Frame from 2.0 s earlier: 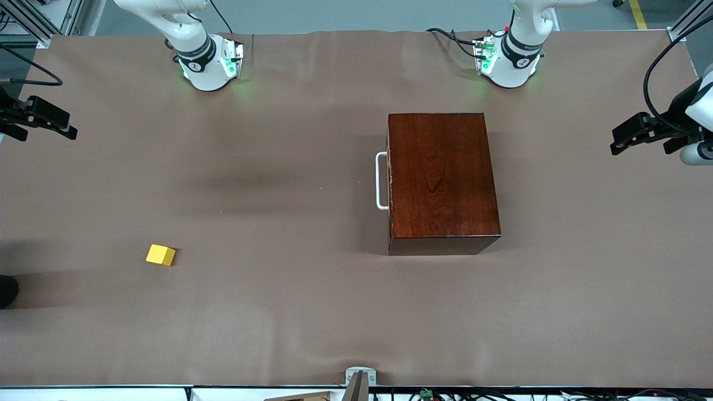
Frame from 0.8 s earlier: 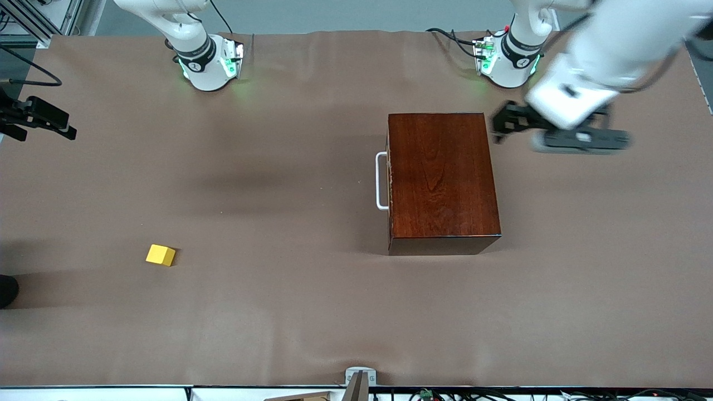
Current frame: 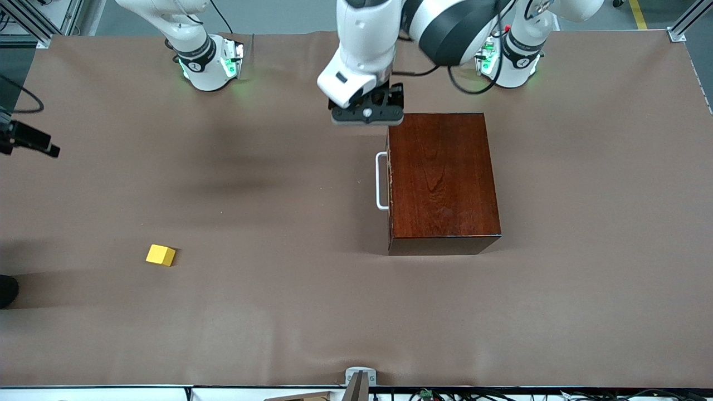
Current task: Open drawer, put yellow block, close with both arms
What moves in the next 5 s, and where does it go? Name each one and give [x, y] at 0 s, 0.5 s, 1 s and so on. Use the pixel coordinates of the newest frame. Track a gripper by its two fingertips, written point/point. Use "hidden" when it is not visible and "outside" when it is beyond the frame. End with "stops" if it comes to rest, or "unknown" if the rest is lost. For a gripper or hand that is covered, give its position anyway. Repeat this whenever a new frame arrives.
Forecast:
yellow block: [160, 255] [160, 255] [160, 255] [160, 255] [160, 255] [160, 255] [160, 256] [160, 256] [158, 258] [154, 262] [146, 261]
wooden drawer with white handle: [432, 183] [432, 183] [432, 183] [432, 183] [432, 183] [432, 183] [422, 183] [408, 183] [398, 183] [388, 183] [380, 183]
robot's left gripper: [345, 116]/[384, 115] [338, 136]/[373, 136] [344, 156]/[377, 156] [349, 172]/[381, 171] [348, 178]/[378, 177] [350, 180]/[380, 178] [337, 185]/[368, 182] [321, 180]/[351, 178] [313, 180]/[344, 178] [302, 177]/[334, 177] [293, 176]/[325, 176]
robot's right gripper: [14, 152]/[57, 154] [25, 175]/[67, 178] [65, 197]/[104, 197] [99, 227]/[135, 227] [121, 255]/[153, 257] [132, 260]/[162, 263] [140, 258]/[170, 260] [145, 254]/[174, 257] [154, 253]/[172, 255] [151, 257]/[168, 257] [137, 260]/[156, 254]

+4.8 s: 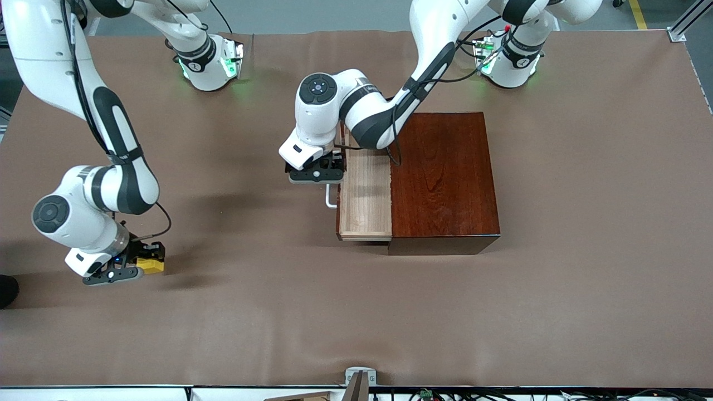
yellow block: [150, 263] [141, 258] [134, 249] [144, 244] [195, 233] [269, 208] [318, 193] [343, 186] [354, 182] [360, 184] [362, 183]
robot's left gripper: [298, 177]/[329, 176] [291, 175]/[323, 175] [287, 167]/[319, 166] [305, 139]/[342, 135] [403, 119]/[447, 117] [532, 130]/[579, 133] [585, 137]/[631, 139] [596, 142]/[642, 144] [592, 145]/[637, 148] stops
robot's right gripper: [142, 262]/[160, 259] [130, 260]/[149, 251] [122, 254]/[139, 239] [126, 253]/[136, 234] [193, 246]/[197, 225] [274, 217]/[274, 196] [316, 200]/[315, 180] [339, 195]/[337, 176] [351, 190]/[349, 172] [358, 191]/[356, 174] [360, 191]/[358, 174]

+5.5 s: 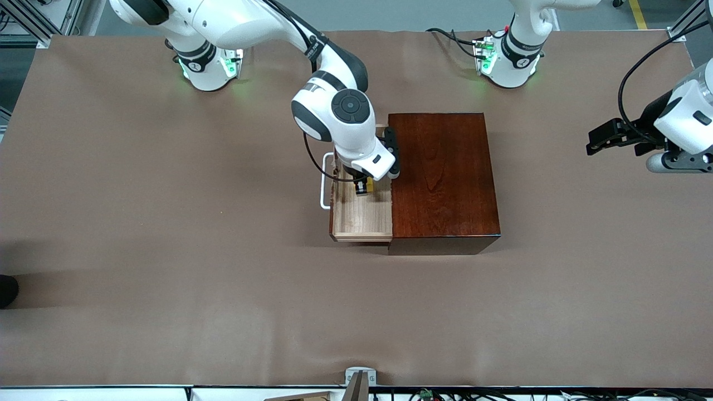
robot's left gripper: [590, 151]/[635, 151] [590, 151]/[634, 151] [583, 150]/[628, 151] [565, 152]/[610, 155] [566, 153]/[611, 156] [536, 150]/[581, 157] [433, 128]/[472, 147] [334, 114]/[357, 142] [312, 139]/[319, 169] [317, 158]/[316, 187] [329, 164]/[328, 193]
robot's right gripper: [361, 191]/[360, 174] [363, 193]/[360, 167] [363, 197]/[360, 168] [347, 197]/[347, 165] [240, 237]/[258, 203] [154, 242]/[188, 212] [100, 230]/[143, 208] [99, 195]/[146, 184] [59, 174]/[107, 168] [48, 150]/[94, 147] [38, 137]/[85, 136]

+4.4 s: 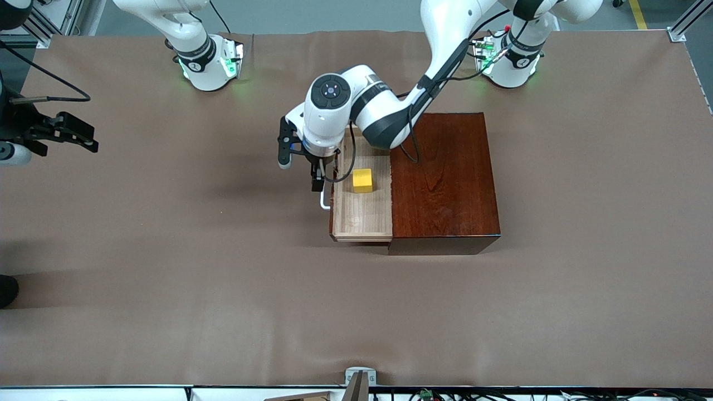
yellow block: [362, 180] [365, 180] [377, 180] [397, 180] hidden hidden hidden hidden hidden hidden hidden
wooden drawer with white handle: [378, 183] [380, 183] [394, 183] [414, 183] [428, 183] stops
robot's left gripper: [315, 156]/[315, 186] [326, 163]/[326, 192] [343, 163]/[341, 193] [363, 164]/[363, 194] [386, 164]/[387, 195] [373, 168]/[379, 197] [358, 155]/[390, 173] [487, 159]/[536, 166] [596, 166]/[643, 166] [602, 156]/[648, 155] [596, 151]/[642, 150]
robot's right gripper: [48, 152]/[95, 148] [41, 140]/[87, 139] [38, 143]/[85, 140] [51, 148]/[96, 146] [50, 145]/[94, 141] [48, 153]/[92, 148] [46, 152]/[90, 147] [42, 149]/[87, 144] [30, 145]/[75, 142] [31, 144]/[76, 144] [39, 145]/[83, 144]

